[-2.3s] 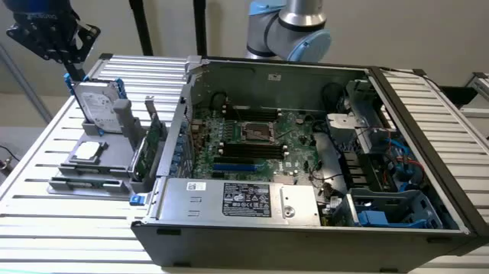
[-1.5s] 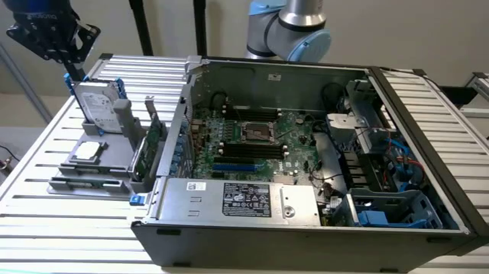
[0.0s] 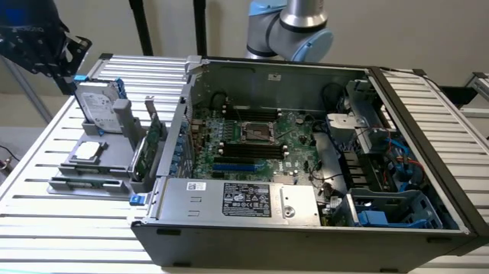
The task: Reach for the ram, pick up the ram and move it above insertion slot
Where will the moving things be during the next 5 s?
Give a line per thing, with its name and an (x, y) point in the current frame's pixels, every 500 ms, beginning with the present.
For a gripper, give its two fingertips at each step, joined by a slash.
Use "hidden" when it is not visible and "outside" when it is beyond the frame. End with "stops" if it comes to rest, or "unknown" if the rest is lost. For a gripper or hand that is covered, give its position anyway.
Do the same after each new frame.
gripper: (72, 91)/(72, 91) (67, 102)/(67, 102) (63, 116)/(63, 116) (60, 124)/(60, 124) (60, 125)/(60, 125) (60, 126)/(60, 126) (60, 128)/(60, 128) (61, 129)/(60, 129) stops

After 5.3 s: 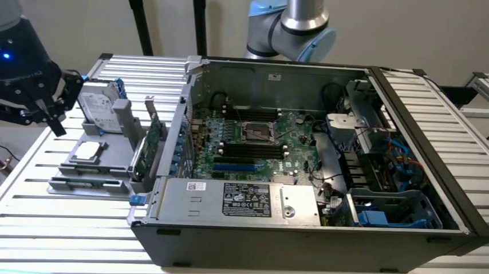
gripper: (61, 132)/(60, 132) (60, 133)/(60, 133) (60, 133)/(60, 133) (60, 134)/(60, 134) (60, 134)/(60, 134) (60, 135)/(60, 135) (59, 135)/(59, 135) (59, 135)/(59, 135) (59, 135)/(59, 135) (62, 132)/(57, 138) (65, 133)/(57, 142)

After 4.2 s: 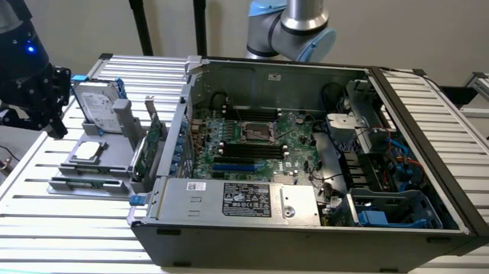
gripper: (60, 135)/(59, 135) (64, 131)/(56, 140) (66, 134)/(58, 143) (69, 138)/(61, 147) (73, 140)/(62, 152) (75, 143)/(64, 156) (77, 147)/(66, 159) (79, 150)/(69, 163) (81, 153)/(71, 166) (83, 157)/(73, 169) (85, 160)/(76, 172)

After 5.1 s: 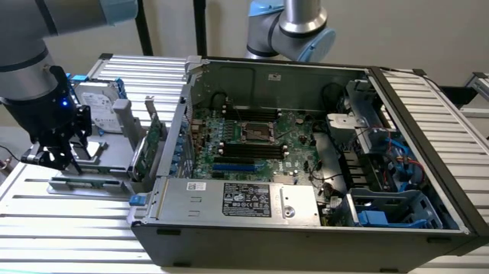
gripper: (85, 160)/(76, 173) (87, 163)/(78, 176) (88, 166)/(80, 179) (90, 169)/(82, 181) (92, 172)/(84, 184) (93, 174)/(86, 187) (94, 177)/(87, 189) (94, 178)/(88, 190) (93, 181)/(90, 188) stops

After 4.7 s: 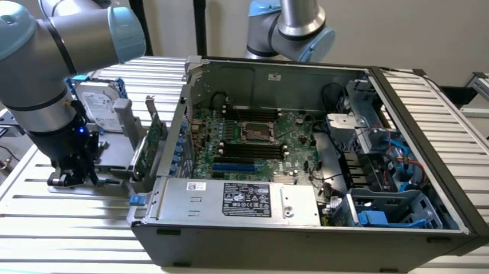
green RAM stick: (89, 183) (89, 183) (88, 181) (86, 177) (83, 173) (80, 168) (77, 161) (74, 153) (71, 146) (70, 137) (73, 128)
gripper: (92, 184)/(91, 185) (92, 184)/(91, 185) (91, 183)/(90, 184) (89, 180)/(89, 181) (86, 175)/(85, 176) (83, 169)/(82, 171) (79, 162)/(79, 163) (77, 154)/(76, 155) (76, 145)/(75, 147) (77, 136)/(76, 137) (80, 127)/(79, 128)

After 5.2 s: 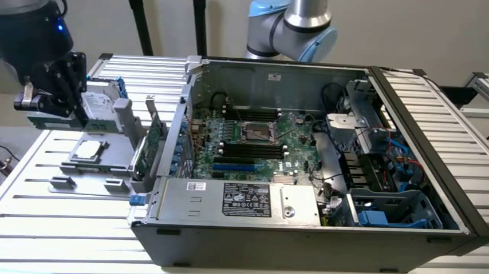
green RAM stick: (74, 124) (80, 118) (87, 112) (95, 108) (106, 106) (118, 105) (130, 105) (144, 105) (160, 105) (176, 105) (189, 105)
gripper: (82, 123)/(81, 125) (88, 116)/(87, 117) (96, 110)/(95, 112) (105, 106)/(104, 107) (116, 103)/(115, 105) (128, 102)/(127, 104) (141, 102)/(141, 104) (155, 102)/(155, 104) (170, 102)/(170, 104) (185, 103)/(185, 104) (201, 103)/(201, 104)

